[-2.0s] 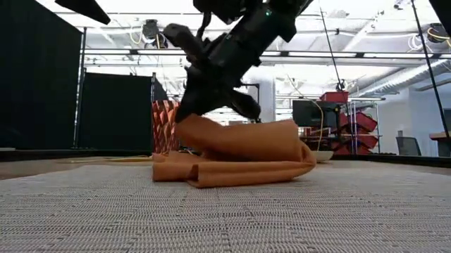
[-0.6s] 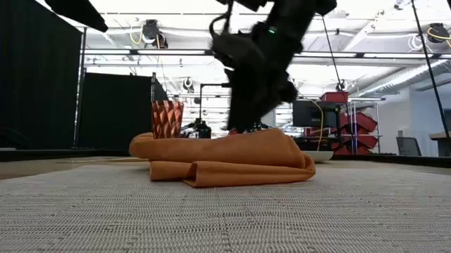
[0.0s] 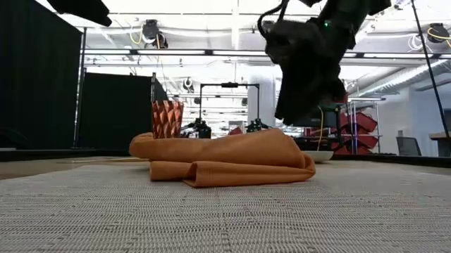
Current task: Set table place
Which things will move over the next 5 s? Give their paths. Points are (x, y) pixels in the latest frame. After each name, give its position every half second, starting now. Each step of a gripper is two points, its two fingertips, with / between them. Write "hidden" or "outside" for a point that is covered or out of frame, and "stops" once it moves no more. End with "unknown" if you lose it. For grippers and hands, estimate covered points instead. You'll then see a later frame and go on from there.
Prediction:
orange cloth napkin: (227, 160) (227, 160) (227, 160) (227, 160) (226, 157) (223, 151) (218, 153) (197, 160) (167, 162) (131, 164) (95, 165)
left gripper: (109, 26)/(108, 12) (111, 27)/(111, 14) (110, 28)/(111, 15) (110, 29)/(111, 15) (110, 30)/(111, 15) (110, 30)/(111, 15) (110, 30)/(111, 16) (110, 31)/(111, 17) (111, 31)/(112, 17) (113, 30)/(114, 17) (115, 30)/(116, 16)
right gripper: (276, 117)/(286, 125) (277, 124)/(288, 131) (276, 127)/(286, 132) (274, 130)/(285, 133) (266, 124)/(276, 127) (246, 107)/(253, 109) (225, 112)/(230, 115) (181, 132)/(187, 136) (126, 133)/(132, 137) (73, 127)/(81, 131) (21, 121)/(29, 124)

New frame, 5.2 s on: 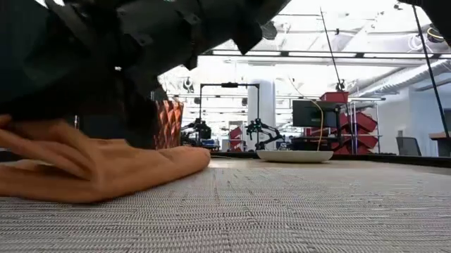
orange cloth napkin: (81, 166) (73, 169) stops
left gripper: (116, 30)/(117, 16) (126, 27)/(127, 13) (135, 24)/(136, 9) (136, 23)/(138, 8) (135, 23)/(137, 8) (136, 23)/(137, 8) (136, 23)/(138, 8) (135, 29)/(136, 15) (127, 56)/(124, 47) (120, 83)/(113, 79) (103, 129)/(97, 122)
right gripper: (0, 118)/(8, 122) (0, 109)/(10, 116) (99, 95)/(110, 104) (255, 111)/(265, 119) (329, 120)/(340, 125) (344, 110)/(354, 113) (353, 100)/(359, 104) (355, 85)/(358, 91) (329, 55)/(331, 70) (302, 25)/(304, 49) (311, 11)/(309, 40)

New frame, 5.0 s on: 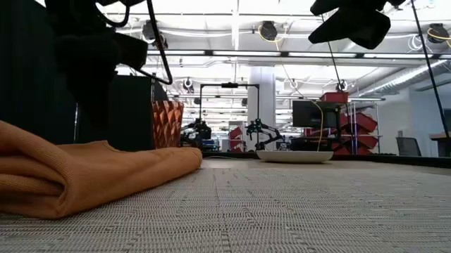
orange cloth napkin: (70, 171) (70, 171) (70, 171) (70, 171) (70, 171) (74, 162) (79, 149) (85, 135) (89, 146) (93, 162) (97, 162)
left gripper: (103, 129)/(97, 122) (92, 150)/(85, 146) (60, 148)/(70, 143) (75, 149)/(84, 144) (89, 151)/(97, 146) (108, 137)/(112, 132) (129, 113)/(128, 108) (149, 89)/(145, 84) (152, 116)/(147, 111) (151, 155)/(147, 150) (154, 151)/(149, 146)
right gripper: (311, 11)/(309, 40) (318, 2)/(311, 34) (331, 0)/(323, 17) (328, 0)/(320, 17) (324, 0)/(317, 17) (323, 0)/(316, 18) (323, 0)/(315, 18) (323, 0)/(315, 18) (323, 2)/(314, 26) (323, 6)/(313, 37) (322, 7)/(312, 38)

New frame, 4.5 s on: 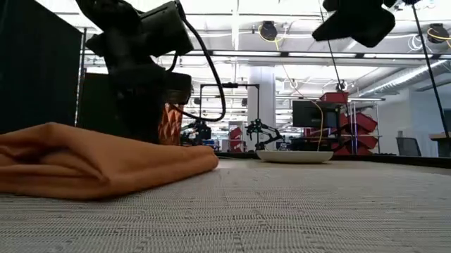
orange cloth napkin: (93, 162) (97, 162) (101, 161) stops
left gripper: (151, 155)/(147, 150) (154, 151)/(149, 146) (156, 147)/(152, 142) (157, 142)/(152, 138) (148, 135)/(143, 131) (139, 129)/(134, 124) (110, 111)/(112, 106) (92, 126)/(105, 120) (85, 127)/(98, 122) (71, 133)/(88, 129) (57, 139)/(78, 135)
right gripper: (323, 6)/(313, 37) (322, 7)/(312, 38) (320, 8)/(311, 39) (318, 9)/(309, 40) (312, 13)/(306, 45) (306, 17)/(303, 49) (257, 45)/(264, 75) (235, 82)/(249, 98) (240, 96)/(253, 109) (243, 85)/(254, 104) (247, 74)/(255, 99)

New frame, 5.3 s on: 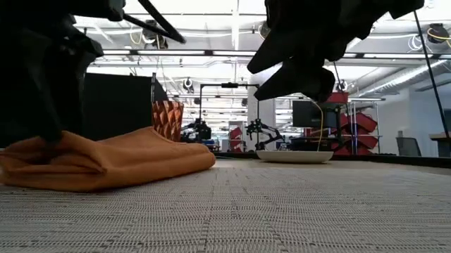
orange cloth napkin: (104, 161) (104, 161) (106, 162) (117, 164) (138, 162) (139, 161) (138, 160) (137, 159) (128, 156) (114, 151) (97, 153)
grey woven placemat: (223, 207) (223, 207) (223, 207) (225, 207) (228, 207) (228, 207) (229, 207) (230, 206) stops
left gripper: (55, 143)/(79, 141) (57, 143)/(87, 142) (60, 154)/(95, 145) (77, 196)/(105, 155) (109, 188)/(121, 151) (116, 182)/(120, 151) (114, 179)/(115, 153) (107, 178)/(108, 155) (90, 166)/(93, 147) (67, 147)/(73, 132) (37, 149)/(46, 132)
right gripper: (249, 70)/(255, 97) (250, 67)/(256, 95) (252, 64)/(257, 92) (252, 56)/(255, 86) (253, 48)/(256, 81) (251, 36)/(254, 73) (250, 26)/(252, 66) (250, 19)/(251, 61) (252, 39)/(254, 77) (256, 78)/(260, 108) (270, 91)/(272, 119)

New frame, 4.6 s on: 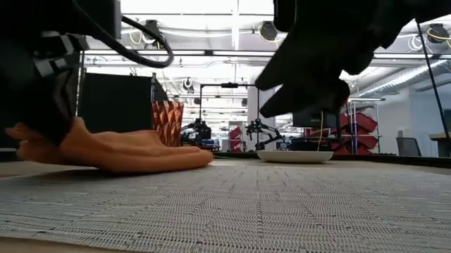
orange cloth napkin: (111, 150) (94, 153) (83, 153) (102, 144) (138, 157) (138, 157) (133, 158) (127, 160) stops
left gripper: (62, 143)/(69, 129) (31, 150)/(41, 133) (10, 143)/(25, 128) (49, 116)/(64, 107) (91, 161)/(104, 149) (108, 164)/(115, 147) (112, 165)/(116, 147) (105, 146)/(109, 133) (154, 130)/(160, 123) (181, 130)/(186, 125) (193, 158)/(198, 151)
right gripper: (256, 86)/(261, 114) (274, 93)/(274, 120) (294, 102)/(289, 127) (310, 106)/(301, 129) (320, 104)/(312, 127) (316, 103)/(309, 128) (313, 103)/(306, 129) (311, 106)/(305, 133) (317, 109)/(312, 134) (396, 78)/(388, 128) (431, 124)/(435, 146)

